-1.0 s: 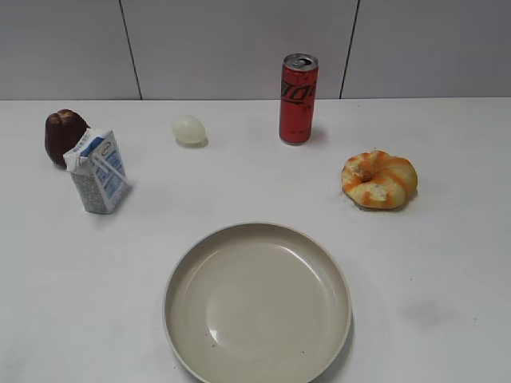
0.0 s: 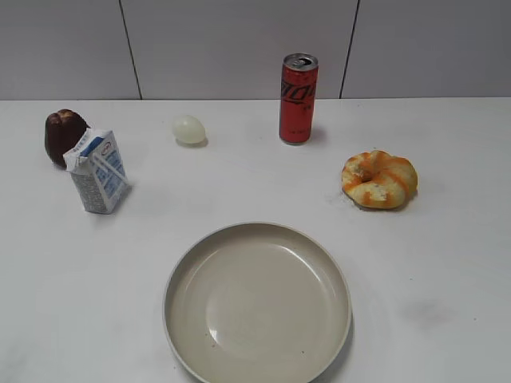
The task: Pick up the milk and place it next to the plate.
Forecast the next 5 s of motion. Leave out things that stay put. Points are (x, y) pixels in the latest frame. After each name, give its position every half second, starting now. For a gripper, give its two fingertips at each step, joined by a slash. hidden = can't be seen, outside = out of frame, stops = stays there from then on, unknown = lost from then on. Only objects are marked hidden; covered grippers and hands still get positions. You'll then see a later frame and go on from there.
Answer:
blue and white milk carton: (97, 171) (97, 171) (97, 171) (97, 171) (97, 171) (97, 171) (97, 156) (175, 141) (245, 160) (252, 180) (250, 193)
robot's left gripper: outside outside (18, 79)/(64, 89) (45, 110)/(90, 123) (76, 149)/(116, 162) (90, 165)/(121, 174) (91, 164)/(109, 170) (167, 110)/(178, 125) (262, 161)/(262, 180) (261, 181)/(261, 200) (260, 174)/(259, 210)

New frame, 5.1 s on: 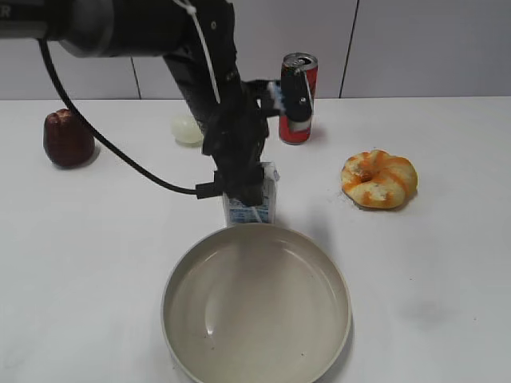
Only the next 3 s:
robot's left gripper: (257, 166)/(257, 203) (121, 109)/(148, 133) outside outside outside outside outside

